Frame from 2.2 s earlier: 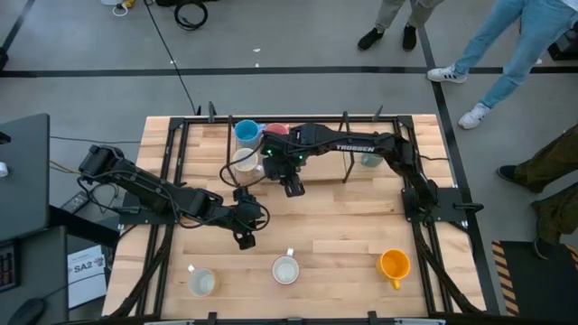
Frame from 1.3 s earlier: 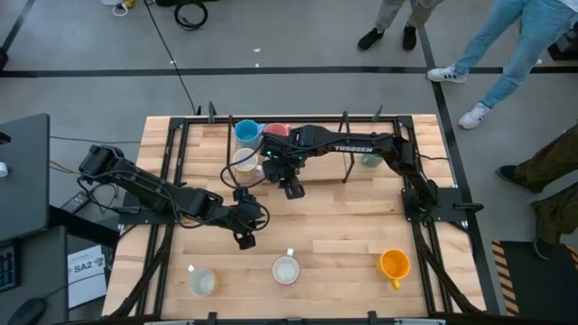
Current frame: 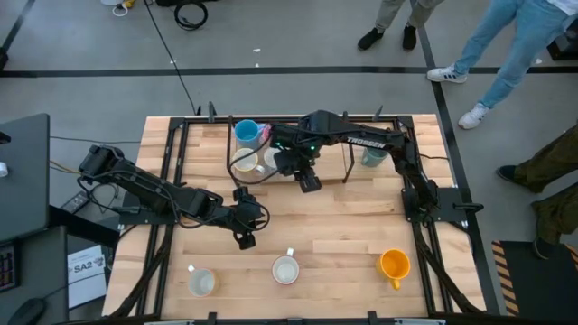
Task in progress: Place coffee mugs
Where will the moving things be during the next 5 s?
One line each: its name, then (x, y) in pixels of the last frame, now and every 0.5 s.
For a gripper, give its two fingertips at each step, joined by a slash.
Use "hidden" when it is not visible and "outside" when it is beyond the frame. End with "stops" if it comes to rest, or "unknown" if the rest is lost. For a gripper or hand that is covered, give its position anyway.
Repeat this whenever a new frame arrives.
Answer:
green mug: (375, 154) (375, 154) hidden hidden (373, 156) (375, 159) (379, 163) (381, 166) stops
robot's right gripper: (296, 182)/(294, 175) (322, 178)/(320, 170) (364, 166)/(364, 158) (380, 160)/(382, 153) (377, 161)/(379, 154) (377, 161)/(379, 156) (377, 163)/(377, 163) (373, 171)/(375, 170) (370, 170)/(372, 169) stops

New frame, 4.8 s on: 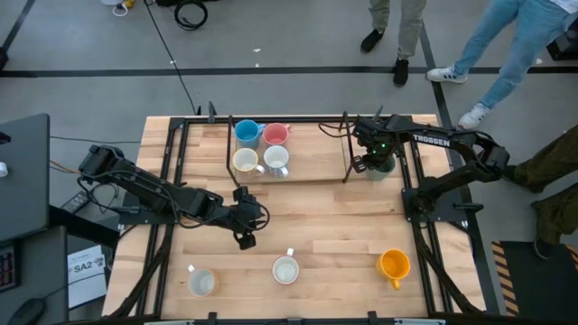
robot's right gripper: (369, 169)/(372, 168) (369, 168)/(371, 167) (366, 169)/(373, 166) (370, 167)/(377, 162) (382, 170)/(385, 162) (382, 176)/(385, 167) (381, 175)/(383, 167) (380, 174)/(380, 173) (377, 179)/(377, 178) (367, 173)/(369, 174) (365, 172)/(369, 172)

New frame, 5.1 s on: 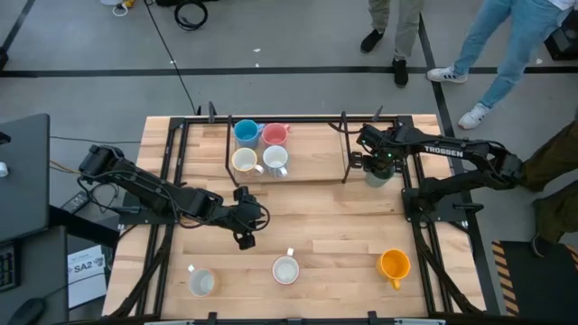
green mug: (379, 174) (379, 174) (379, 174) (379, 174) (379, 174) (379, 174) hidden hidden (368, 144) (342, 120) hidden
robot's right gripper: (365, 172)/(369, 172) (364, 170)/(370, 171) (376, 175)/(381, 172) (379, 185)/(381, 179) (380, 184)/(382, 178) (380, 184)/(383, 178) (382, 183)/(383, 181) (390, 179)/(390, 179) (371, 147)/(371, 147) (326, 131)/(326, 130) (305, 146)/(306, 145)

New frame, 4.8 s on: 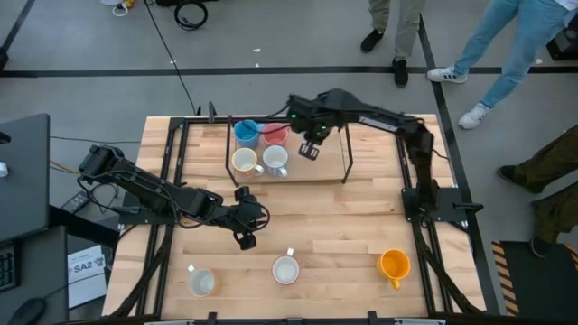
robot's left gripper: (266, 216)/(267, 221) (266, 216)/(267, 221) (266, 216)/(267, 221) (266, 216)/(267, 221) (266, 216)/(267, 221) (266, 216)/(267, 221) (266, 216)/(267, 221) (266, 216)/(267, 221) (267, 216)/(268, 222) (269, 227)/(269, 233) (260, 243)/(260, 249)
robot's right gripper: (313, 138)/(313, 138) (302, 147)/(302, 147) (299, 145)/(299, 145) (296, 145)/(297, 145) (295, 146)/(296, 145) (295, 147)/(296, 145) (294, 147)/(296, 143) (294, 148)/(297, 142) (297, 141)/(300, 134) (294, 167)/(296, 159) (296, 218)/(294, 208)

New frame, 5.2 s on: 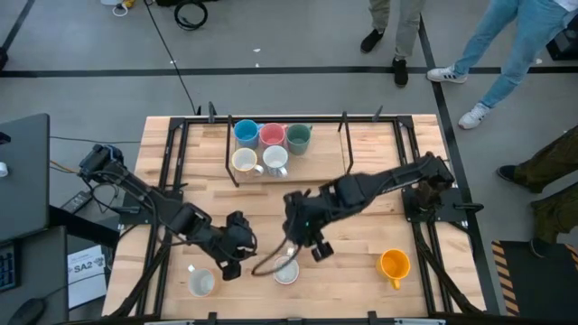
pale pink mug with white interior: (285, 269) (285, 269) (285, 269) (285, 269) (285, 269) (285, 269) (285, 269) (286, 262) (289, 230) (296, 207) (301, 200)
robot's right gripper: (295, 243)/(290, 233) (278, 257)/(273, 248) (282, 262)/(278, 253) (286, 264)/(283, 256) (288, 261)/(285, 253) (287, 261)/(286, 253) (284, 265)/(283, 256) (283, 261)/(283, 257) (289, 227)/(289, 226) (304, 199)/(305, 199) (310, 195)/(311, 195)

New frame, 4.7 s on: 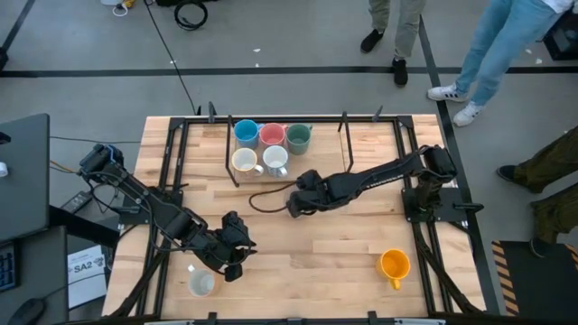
robot's right gripper: (305, 196)/(306, 195) (310, 195)/(311, 195) (303, 200)/(307, 198) (301, 199)/(308, 196) (302, 194)/(308, 189) (333, 197)/(337, 189) (332, 216)/(334, 208) (317, 213)/(318, 205) (311, 210)/(312, 202) (310, 205)/(311, 197) (310, 206)/(310, 198)

